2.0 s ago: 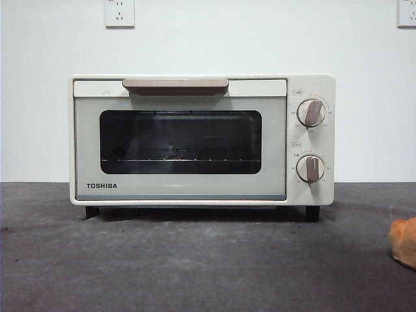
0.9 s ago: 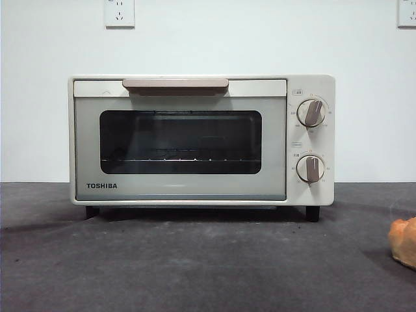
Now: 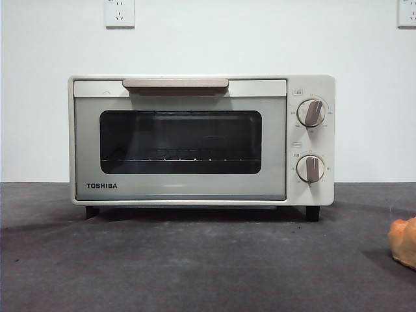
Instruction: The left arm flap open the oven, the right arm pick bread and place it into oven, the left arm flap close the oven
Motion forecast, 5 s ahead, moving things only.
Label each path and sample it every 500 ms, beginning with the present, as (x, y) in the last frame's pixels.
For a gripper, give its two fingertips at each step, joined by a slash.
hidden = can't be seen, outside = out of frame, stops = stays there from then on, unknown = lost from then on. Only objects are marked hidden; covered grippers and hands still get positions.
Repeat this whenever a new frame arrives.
golden bread roll: (406, 243) (406, 243) (406, 243) (406, 243) (406, 243) (406, 243) (407, 217) (409, 147) (406, 53) hidden hidden
left gripper: outside outside outside outside outside outside outside outside outside (125, 36)/(131, 30) (162, 58)/(167, 52)
right gripper: outside outside outside (408, 138)/(415, 138) (403, 204)/(415, 204) (407, 248)/(415, 246) (415, 232)/(415, 227) (415, 151)/(415, 148) outside outside outside

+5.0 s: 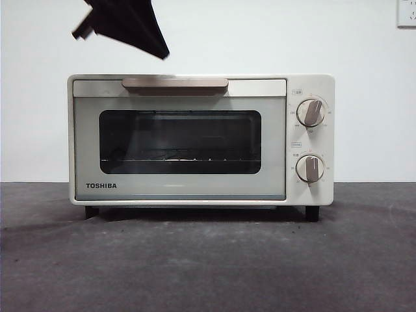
golden bread roll: hidden hidden hidden hidden hidden hidden hidden hidden (254, 79) (229, 126) (222, 131)
oven door with glass window and brown handle: (180, 139) (180, 139) (180, 139) (176, 141) (173, 150) (167, 186) (169, 216) stops
left gripper: (163, 58)/(168, 53) (166, 81)/(172, 77) (170, 82)/(176, 77) (164, 96)/(170, 91) (151, 125)/(158, 119) (135, 191)/(144, 184) (133, 175)/(142, 167) (98, 35)/(107, 26) outside outside outside
right gripper: outside outside outside outside outside outside outside outside (231, 70)/(266, 83) (211, 118)/(241, 127) (208, 120)/(234, 131)

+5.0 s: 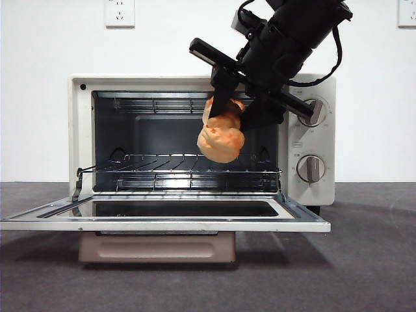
golden bread roll: (222, 131) (212, 148) (208, 150) (208, 150) (208, 150) (208, 150) (209, 145) (210, 138) (211, 144) stops
oven door with glass window and brown handle: (169, 217) (169, 217) (169, 217) (169, 217) (169, 217) (169, 217) (170, 195) (172, 158) (180, 139) stops
left gripper: outside outside outside (35, 99)/(44, 93) outside (2, 265)/(6, 259) (22, 234)/(28, 227) (53, 181)/(57, 175) (84, 105)/(87, 100) (79, 54)/(82, 49) outside
right gripper: (208, 120)/(234, 131) (196, 124)/(237, 144) (224, 90)/(276, 113) outside outside outside outside outside outside outside outside

